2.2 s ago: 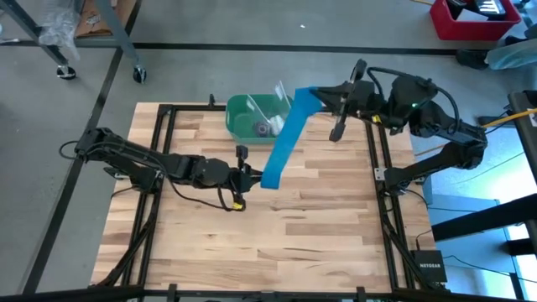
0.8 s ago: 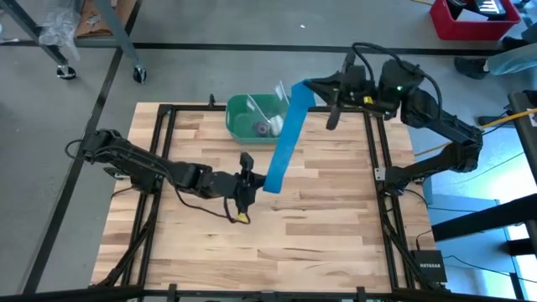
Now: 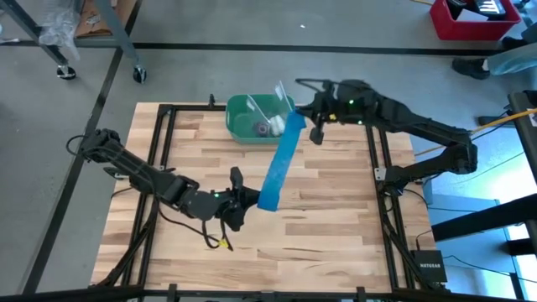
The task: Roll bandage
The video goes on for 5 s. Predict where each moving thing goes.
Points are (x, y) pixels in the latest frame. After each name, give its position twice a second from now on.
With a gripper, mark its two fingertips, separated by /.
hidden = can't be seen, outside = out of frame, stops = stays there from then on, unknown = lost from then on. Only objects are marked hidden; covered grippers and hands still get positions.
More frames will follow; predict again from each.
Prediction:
blue bandage: (282, 161) (277, 174) (273, 175) (273, 170) (274, 170) (276, 172) (276, 171) (271, 169) (270, 171) (266, 170) (262, 189)
robot's left gripper: (266, 195)/(266, 196) (264, 199)/(264, 200) (269, 172)/(269, 173) (266, 169)/(266, 170) (266, 180)/(266, 181) (266, 180)/(266, 181) (265, 181)/(265, 182) (262, 184)/(262, 185) (259, 180)/(259, 181) stops
robot's right gripper: (296, 110)/(296, 110) (288, 135)/(288, 135) (283, 159)/(283, 159) (282, 165)/(282, 161) (281, 154)/(285, 144) (282, 157)/(284, 148) (288, 155)/(292, 144) (274, 150)/(277, 143) (285, 157)/(288, 147) (282, 157)/(284, 148) (293, 168)/(295, 156)

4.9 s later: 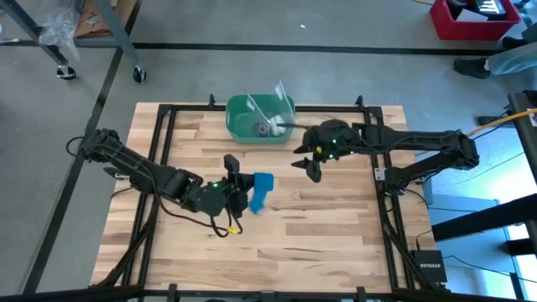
blue bandage: (262, 190) (264, 182) (268, 190) (268, 187) (268, 186) (268, 187) (268, 190) (267, 195) (266, 199) (267, 197) (270, 191)
robot's left gripper: (260, 176)/(260, 177) (261, 177)/(261, 178) (264, 181)/(264, 182) (265, 180)/(265, 181) (265, 180)/(265, 181) (265, 180)/(265, 181) (265, 180)/(265, 181) (262, 200)/(262, 201) (262, 189)/(262, 190) (265, 176)/(265, 177) (266, 171)/(267, 172)
robot's right gripper: (292, 165)/(294, 154) (284, 184)/(284, 171) (277, 192)/(276, 178) (279, 199)/(276, 186) (276, 191)/(276, 187) (276, 191)/(276, 189) (275, 186)/(275, 186) (281, 179)/(282, 178) (285, 185)/(286, 176) (283, 185)/(283, 173) (278, 187)/(278, 176)

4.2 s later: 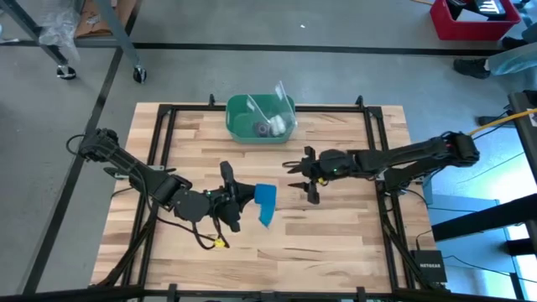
blue bandage: (266, 201) (268, 195) (270, 188) (273, 182) (272, 184) (271, 186) (271, 182) (270, 175) (269, 169) stops
robot's left gripper: (262, 187)/(263, 188) (266, 170)/(266, 171) (266, 171)/(267, 172) (267, 172)/(268, 173) (269, 172)/(269, 173) (262, 158)/(262, 159) (262, 159)/(262, 160) (267, 166)/(267, 167) stops
robot's right gripper: (288, 185)/(288, 174) (281, 187)/(281, 175) (276, 186)/(276, 175) (274, 187)/(274, 176) (274, 189)/(274, 188) (275, 214)/(275, 214) (272, 216)/(272, 216) (266, 178)/(266, 178) (264, 153)/(264, 151) (265, 163)/(265, 147) (271, 166)/(274, 151)

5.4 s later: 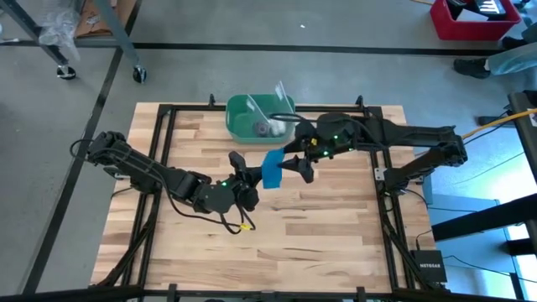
robot's left gripper: (267, 169)/(267, 170) (267, 169)/(267, 170) (267, 169)/(267, 170) (267, 168)/(267, 169) (267, 168)/(267, 169) (270, 178)/(270, 179) (271, 195)/(271, 196) (275, 211)/(275, 212) (269, 197)/(269, 197) stops
robot's right gripper: (278, 165)/(281, 152) (290, 174)/(290, 159) (284, 195)/(285, 178) (275, 202)/(274, 187) (275, 195)/(275, 193) (276, 150)/(276, 150) (276, 132)/(276, 131) (277, 125)/(277, 124) (280, 131)/(281, 128) (279, 140)/(282, 125) (281, 148)/(285, 138)

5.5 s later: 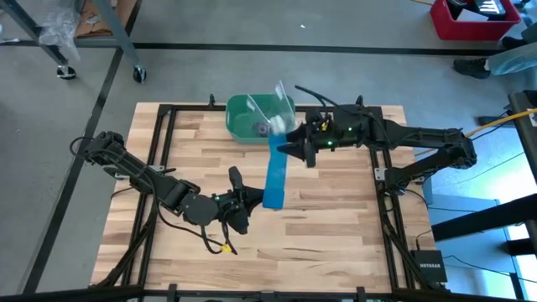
blue bandage: (276, 170) (280, 167) (271, 180) (271, 189) stops
robot's left gripper: (269, 193)/(269, 194) (268, 191)/(269, 192) (269, 182)/(269, 183) (271, 188)/(271, 189) (267, 186)/(268, 187) (268, 183)/(268, 184) (269, 181)/(269, 182) (269, 182)/(269, 183) (269, 200)/(269, 201) (269, 184)/(270, 185) (270, 183)/(270, 184)
robot's right gripper: (277, 148)/(279, 139) (289, 135)/(295, 126) (293, 135)/(295, 129) (299, 132)/(302, 122) (301, 164)/(302, 150) (277, 189)/(275, 173) (272, 190)/(271, 177) (270, 180)/(270, 179) (288, 160)/(288, 160) (279, 174)/(280, 168) (279, 187)/(280, 173)

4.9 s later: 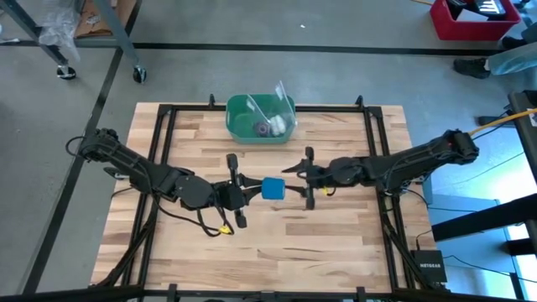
blue bandage: (273, 189) (273, 185) (274, 182) (277, 182) (282, 184) (283, 180) (281, 177) (282, 181) (282, 184) (283, 188) (267, 195)
robot's left gripper: (270, 183)/(270, 185) (269, 180)/(269, 181) (267, 175)/(268, 176) (266, 160)/(266, 161) (274, 160)/(274, 161) (279, 168)/(279, 169) (278, 184)/(278, 185) (277, 183)/(277, 184) (277, 184)/(277, 185) (278, 189)/(279, 190) (262, 194)/(262, 195)
robot's right gripper: (281, 185)/(282, 172) (275, 190)/(275, 177) (276, 189)/(276, 188) (283, 214)/(282, 214) (282, 221)/(282, 221) (282, 189)/(282, 189) (275, 159)/(275, 158) (277, 165)/(278, 153) (282, 160)/(285, 142) (305, 164)/(306, 145) (290, 181)/(292, 162)

